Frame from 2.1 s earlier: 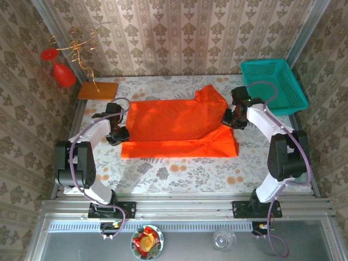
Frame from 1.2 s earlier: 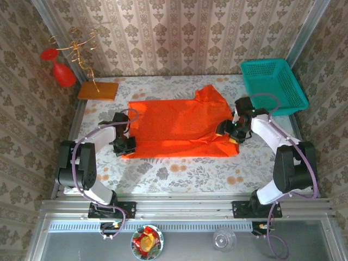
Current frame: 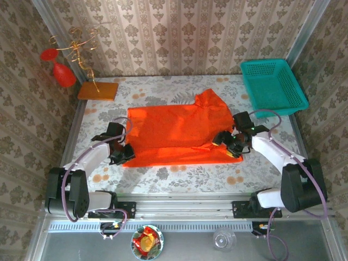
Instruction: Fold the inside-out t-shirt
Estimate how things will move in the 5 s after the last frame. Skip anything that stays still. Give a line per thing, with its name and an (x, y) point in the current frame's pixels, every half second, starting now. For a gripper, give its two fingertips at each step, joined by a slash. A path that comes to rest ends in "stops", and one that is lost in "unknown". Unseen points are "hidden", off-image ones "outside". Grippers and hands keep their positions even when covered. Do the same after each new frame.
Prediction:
robot's left gripper: (131, 159)/(133, 157) (133, 153)/(136, 151) (130, 152)/(133, 150) (133, 152)/(136, 150) (133, 153)/(136, 151) (135, 152)/(136, 152) (136, 153)/(136, 153) (133, 160)/(133, 160) (132, 163)/(133, 163) (129, 151)/(131, 149) (126, 116)/(130, 115)
robot's right gripper: (215, 144)/(226, 152) (201, 141)/(212, 151) (194, 121)/(203, 130) (197, 136)/(208, 144) (190, 131)/(199, 139) (208, 126)/(218, 135) (224, 142)/(234, 152) (226, 148)/(237, 158) (233, 158)/(244, 169) (230, 144)/(240, 154) (222, 122)/(232, 130)

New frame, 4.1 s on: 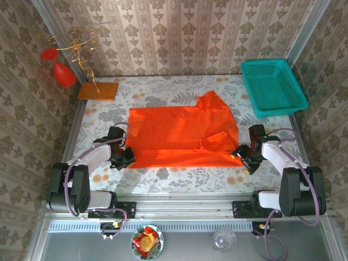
robot's left gripper: (132, 164)/(133, 163) (128, 145)/(131, 144) (126, 114)/(130, 113) (127, 110)/(131, 110) (128, 113)/(131, 113) (130, 113)/(130, 113) (130, 113)/(130, 113) (130, 113)/(130, 113) (130, 113)/(130, 113) (129, 107)/(129, 107) (126, 114)/(126, 114)
robot's right gripper: (234, 158)/(245, 169) (228, 140)/(238, 150) (221, 121)/(231, 128) (220, 119)/(230, 126) (217, 121)/(228, 128) (215, 107)/(223, 109) (217, 93)/(221, 93) (216, 98)/(220, 98) (218, 98)/(218, 98) (222, 85)/(222, 85) (226, 103)/(226, 103)

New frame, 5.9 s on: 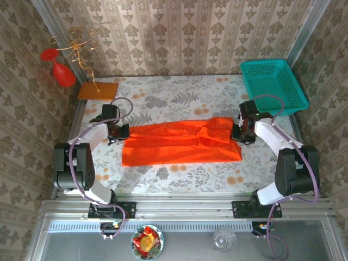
orange t-shirt: (183, 142) (183, 142) (183, 142) (183, 142) (183, 142) (183, 142) (183, 140) (183, 134) (183, 142) stops
robot's left gripper: (127, 136)/(127, 136) (121, 138)/(126, 137) (124, 142)/(129, 140) (124, 140)/(128, 138) (127, 136)/(131, 134) (128, 141)/(131, 139) (128, 135)/(128, 135) (124, 111)/(124, 111) (127, 136)/(127, 136) (124, 136)/(128, 135) (136, 140)/(137, 140)
robot's right gripper: (236, 139)/(236, 139) (232, 138)/(237, 140) (224, 137)/(229, 139) (227, 134)/(227, 134) (227, 132)/(228, 132) (228, 133)/(228, 133) (229, 125)/(229, 125) (232, 107)/(232, 107) (233, 136)/(233, 136) (233, 136)/(237, 137) (215, 134)/(220, 136)

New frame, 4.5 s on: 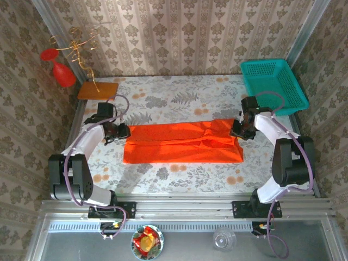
robot's left gripper: (124, 135)/(128, 134) (136, 141)/(137, 140) (134, 141)/(136, 140) (141, 133)/(143, 133) (170, 129)/(173, 130) (205, 125)/(207, 126) (205, 151)/(206, 151) (196, 137)/(198, 137) (148, 132)/(150, 132) (126, 143)/(131, 140) (129, 145)/(132, 142)
robot's right gripper: (232, 135)/(237, 137) (215, 135)/(220, 137) (206, 123)/(213, 124) (207, 132)/(207, 132) (211, 145)/(219, 145) (221, 142)/(226, 143) (229, 153)/(233, 154) (208, 145)/(209, 145) (213, 150)/(213, 151) (214, 145)/(216, 146) (214, 146)/(215, 146)

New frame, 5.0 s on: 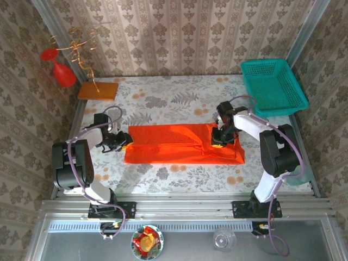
robot's left gripper: (128, 145)/(132, 142) (130, 146)/(132, 144) (132, 129)/(132, 128) (125, 145)/(128, 144) (133, 134)/(134, 134) (136, 146)/(136, 146) (134, 143)/(135, 143) stops
robot's right gripper: (214, 146)/(215, 146) (212, 145)/(214, 146) (213, 146)/(214, 146) (214, 146)/(215, 146) (219, 140)/(223, 141) (227, 137)/(232, 139) (231, 135)/(238, 137) (228, 142)/(237, 142) (229, 142)/(236, 142) (230, 141)/(237, 141) (232, 142)/(234, 142)

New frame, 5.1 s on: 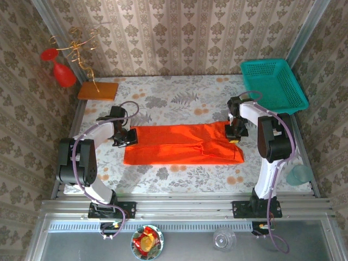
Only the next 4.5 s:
orange t-shirt: (184, 144) (202, 142) (201, 142) (193, 142) (184, 143) (180, 144) stops
robot's left gripper: (135, 143)/(136, 143) (136, 143)/(136, 143) (147, 146)/(147, 146) (148, 146)/(148, 146) (149, 146)/(149, 146) (149, 146)/(149, 146) (149, 146)/(149, 146) (148, 146)/(148, 146) (144, 140)/(144, 140) (146, 130)/(150, 129)
robot's right gripper: (233, 142)/(233, 142) (251, 135)/(251, 135) (237, 129)/(237, 129) (200, 134)/(200, 134) (172, 136)/(172, 136) (164, 139)/(164, 139) (158, 138)/(159, 138) (154, 137)/(160, 137) (164, 141)/(169, 141) (154, 157)/(157, 158)

